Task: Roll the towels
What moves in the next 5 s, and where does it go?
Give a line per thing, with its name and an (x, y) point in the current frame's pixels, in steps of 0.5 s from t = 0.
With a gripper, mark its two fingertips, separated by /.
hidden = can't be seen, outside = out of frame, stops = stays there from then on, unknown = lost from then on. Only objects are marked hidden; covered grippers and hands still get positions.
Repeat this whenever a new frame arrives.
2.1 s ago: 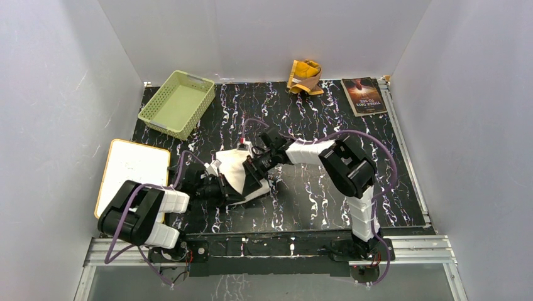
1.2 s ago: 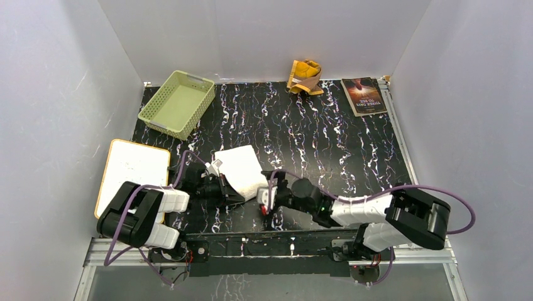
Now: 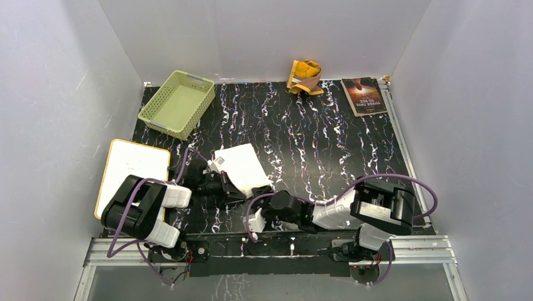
white towel: (242, 171) (240, 170) (237, 168) (238, 180) (240, 190) (244, 183) stops
robot's left gripper: (246, 197)/(246, 196) (246, 197)/(246, 196) (245, 193)/(245, 193) (225, 169)/(226, 168) (225, 172)/(225, 172) (227, 181)/(228, 181) (232, 186)/(232, 185) (234, 185)/(235, 184) (235, 184)/(235, 184) (235, 184)/(236, 184) (223, 179)/(223, 178)
robot's right gripper: (257, 203)/(252, 190) (256, 195)/(253, 185) (248, 187)/(247, 184) (244, 194)/(245, 192) (238, 204)/(239, 203) (245, 195)/(246, 195) (245, 196)/(245, 196) (246, 186)/(254, 181) (246, 206)/(250, 191) (248, 201)/(250, 194) (249, 199)/(250, 196)

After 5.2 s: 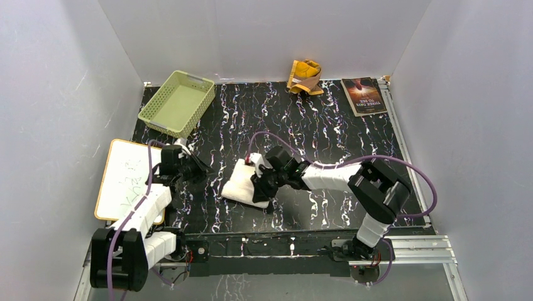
white towel: (248, 185) (256, 186) (262, 185) stops
robot's left gripper: (215, 171)/(216, 171) (219, 172)/(220, 172) (247, 174)/(248, 174) (248, 168)/(249, 168) (254, 182)/(255, 182) (261, 179)/(261, 179) (260, 178)/(261, 178) (260, 178)/(261, 178) (259, 177)/(260, 177) (238, 155)/(240, 154) (250, 167)/(252, 166)
robot's right gripper: (254, 200)/(255, 198) (264, 197)/(265, 197) (269, 194)/(271, 195) (270, 194)/(271, 195) (269, 194)/(271, 195) (269, 185)/(278, 187) (259, 198)/(271, 177) (263, 207)/(269, 190) (261, 196)/(263, 192) (262, 193)/(264, 191) (263, 190)/(265, 190)

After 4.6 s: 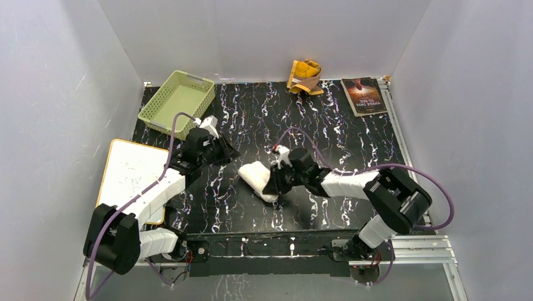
white towel: (260, 181) (261, 181) (262, 180) (266, 179) (266, 177) (263, 178) (253, 183) (247, 180) (242, 178) (238, 171) (222, 137)
robot's left gripper: (238, 154)/(240, 154) (251, 167)/(253, 166) (254, 171)/(256, 171) (259, 171)/(261, 170) (260, 170)/(261, 170) (255, 167)/(258, 166) (228, 162)/(241, 158) (227, 182)/(241, 172) (231, 182)/(239, 174) (228, 174)/(235, 167) (211, 135)/(218, 129)
robot's right gripper: (263, 191)/(266, 190) (263, 190)/(265, 190) (265, 185)/(270, 184) (265, 181)/(273, 173) (265, 189)/(270, 181) (266, 182)/(267, 181) (252, 189)/(253, 188) (248, 180)/(249, 180) (244, 182)/(245, 182) (243, 172)/(250, 171) (261, 141)/(270, 138)

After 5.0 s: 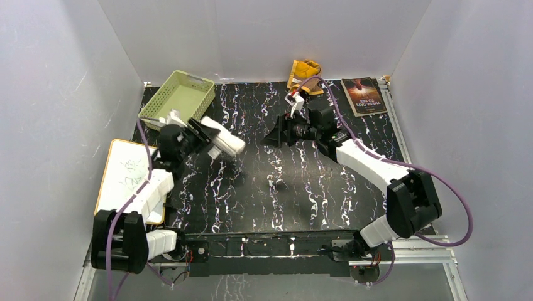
white towel: (222, 137) (191, 93) (186, 85) (187, 82) (190, 87) (192, 92) stops
orange bear-print towel: (305, 77) (305, 77) (305, 77) (305, 77) (305, 77) (305, 77) (305, 77) (294, 77) (272, 75) (250, 74) (242, 102)
robot's left gripper: (212, 136)/(218, 130) (174, 88)/(178, 81) (181, 88)/(183, 82) (183, 80)/(183, 74) (189, 92)/(190, 84) (189, 98)/(192, 84) (181, 103)/(192, 86) (170, 73)/(189, 62) (169, 82)/(190, 71) (150, 46)/(175, 35) (165, 79)/(186, 65)
robot's right gripper: (261, 141)/(270, 138) (265, 152)/(274, 149) (264, 155)/(273, 152) (264, 157)/(273, 155) (263, 157)/(272, 154) (263, 157)/(272, 154) (280, 106)/(302, 106) (303, 110)/(323, 106) (307, 93)/(314, 90) (270, 59)/(271, 59) (293, 70)/(297, 69)

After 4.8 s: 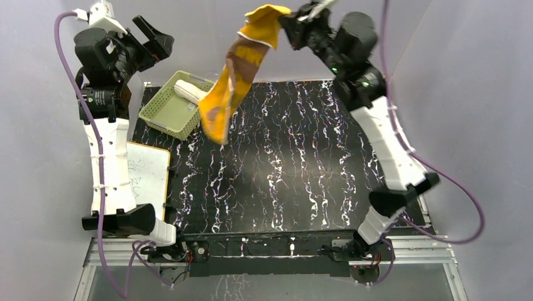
orange bear-print towel: (238, 73) (246, 134) (252, 180) (254, 179) (256, 177) (260, 170) (261, 165) (261, 165) (262, 165) (262, 165) (262, 146)
robot's left gripper: (147, 50)/(171, 36) (185, 120)/(205, 109) (202, 172)/(221, 163) (218, 185)/(220, 184) (214, 189)/(214, 188) (209, 159)/(209, 158) (194, 150)/(207, 147) (196, 147)/(209, 146) (197, 149)/(208, 149) (208, 149)/(209, 149) (208, 123)/(209, 123)
robot's right gripper: (278, 18)/(280, 17) (303, 162)/(325, 160) (288, 136)/(307, 131) (278, 134)/(280, 134) (304, 143)/(306, 143) (321, 147)/(323, 147) (326, 134)/(336, 135) (328, 141)/(337, 141) (319, 148)/(330, 147) (323, 147)/(324, 147) (324, 128)/(326, 128)

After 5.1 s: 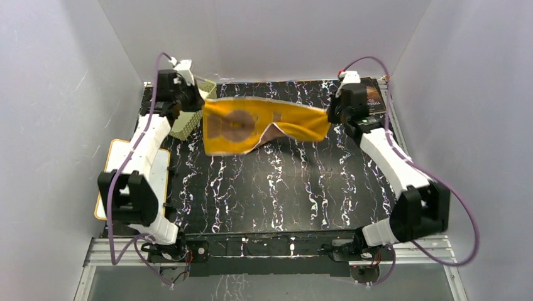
orange bear-print towel: (260, 124) (263, 153) (266, 181) (270, 172) (272, 162) (272, 168) stops
robot's left gripper: (203, 102)/(204, 102) (178, 114)/(179, 114) (202, 154)/(203, 154) (207, 141)/(208, 141) (207, 136)/(208, 136) (208, 155)/(208, 155) (208, 166)/(211, 166) (207, 156)/(214, 152) (210, 171)/(218, 167) (207, 178)/(216, 175) (210, 183)/(218, 179)
robot's right gripper: (329, 112)/(331, 112) (346, 109)/(348, 109) (326, 151)/(328, 151) (330, 135)/(331, 136) (333, 137)/(335, 137) (335, 150)/(337, 150) (335, 160)/(341, 163) (337, 153)/(345, 157) (330, 152)/(342, 156) (333, 167)/(345, 171) (335, 175)/(344, 178)

